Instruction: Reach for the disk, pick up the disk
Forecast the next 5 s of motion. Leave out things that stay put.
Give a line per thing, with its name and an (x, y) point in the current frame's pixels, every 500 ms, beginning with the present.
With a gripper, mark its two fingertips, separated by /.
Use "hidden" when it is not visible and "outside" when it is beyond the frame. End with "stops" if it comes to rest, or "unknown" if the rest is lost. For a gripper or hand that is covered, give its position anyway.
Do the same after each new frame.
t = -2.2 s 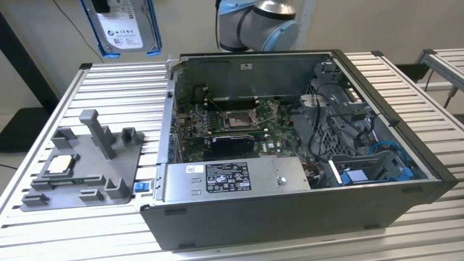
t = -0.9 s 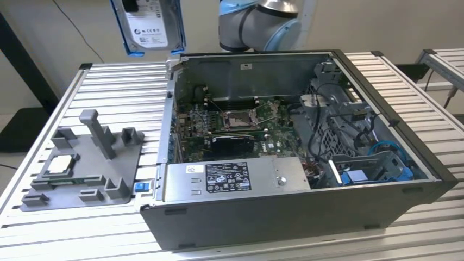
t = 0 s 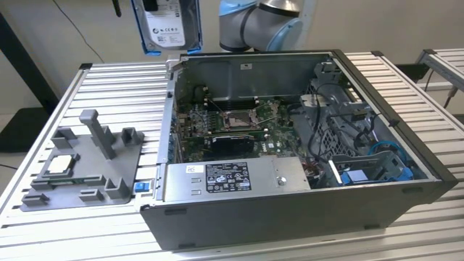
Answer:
hard disk in blue caddy: (167, 17) (178, 17) (187, 17) (197, 16) (204, 15) (211, 15) (217, 15) (223, 14) (229, 14) (235, 14) (239, 14)
gripper: (156, 12)/(156, 12) (166, 12)/(166, 12) (176, 11)/(176, 11) (186, 11)/(186, 11) (194, 11)/(194, 11) (200, 11)/(200, 11) (207, 10)/(207, 10) (213, 10)/(213, 10) (219, 10)/(219, 10) (224, 10)/(224, 10) (229, 10)/(229, 10)

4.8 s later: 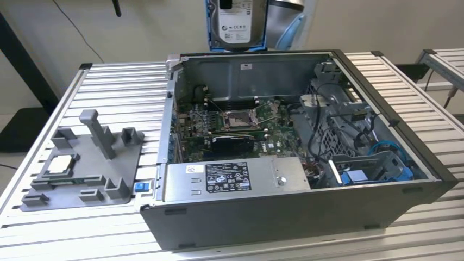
hard disk in blue caddy: (237, 14) (243, 13) (249, 13) (257, 13) (263, 13) (269, 12) (274, 12) (278, 12) (282, 12) (286, 12) (291, 12)
gripper: (227, 10)/(227, 10) (232, 10)/(232, 10) (239, 9)/(239, 9) (247, 9)/(247, 9) (253, 9)/(253, 9) (258, 9)/(258, 9) (263, 9)/(263, 9) (268, 8)/(268, 8) (272, 8)/(272, 8) (277, 8)/(277, 8) (281, 8)/(281, 8)

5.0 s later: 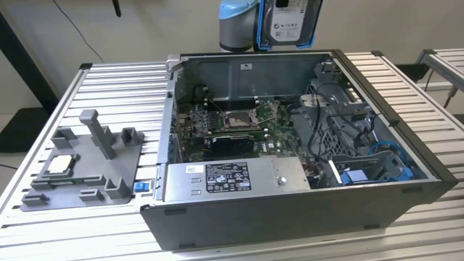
hard disk in blue caddy: (291, 12) (296, 11) (302, 11) (307, 11) (313, 11) (319, 11) (324, 10) (330, 10) stops
gripper: (281, 8)/(281, 8) (285, 8)/(285, 8) (291, 8)/(291, 8) (298, 8)/(298, 8) (305, 7)/(305, 7) (311, 7)/(311, 7) (317, 7)/(317, 7) (322, 7)/(322, 7) stops

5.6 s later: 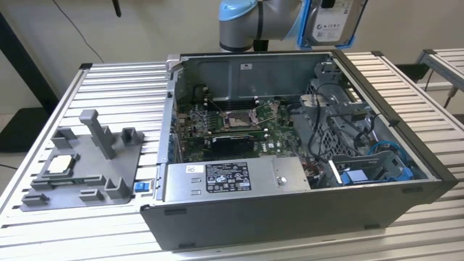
hard disk in blue caddy: (334, 12) (336, 13) (338, 14) (341, 16) (343, 18) (346, 20) (348, 22) (351, 24) (354, 26) (357, 29) (359, 30)
gripper: (325, 8)/(325, 8) (327, 10)/(327, 10) (329, 12)/(329, 12) (330, 14)/(330, 14) (332, 15)/(332, 15) (334, 18)/(334, 18) (337, 21)/(337, 21) (339, 24)/(339, 24) (342, 27)/(342, 27) (344, 29)/(344, 29) (346, 30)/(346, 30)

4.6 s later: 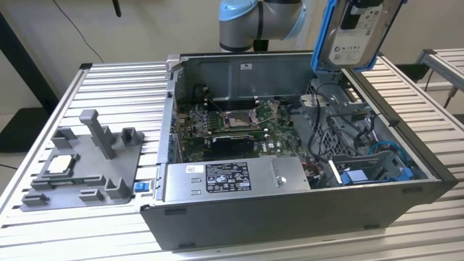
hard disk in blue caddy: (357, 29) (359, 30) (361, 31) (361, 32) (363, 33) (367, 35) (373, 39) (378, 44) (384, 48) (390, 53) (396, 60)
gripper: (345, 29)/(345, 29) (346, 30)/(346, 30) (347, 31)/(347, 31) (348, 32)/(348, 32) (348, 32)/(348, 32) (351, 35)/(351, 35) (356, 40)/(356, 40) (361, 45)/(361, 45) (366, 50)/(366, 50) (372, 56)/(372, 56) (379, 63)/(379, 63)

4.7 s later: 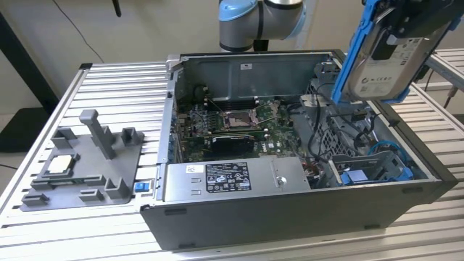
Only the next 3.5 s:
hard disk in blue caddy: (392, 56) (398, 62) (404, 69) (410, 77) (407, 84) (405, 91) (403, 99) (401, 106)
gripper: (375, 59)/(375, 59) (382, 65)/(382, 65) (388, 72)/(388, 72) (392, 82)/(392, 82) (393, 92)/(393, 92) (392, 101)/(392, 101) (390, 108)/(390, 108) (387, 113)/(387, 113)

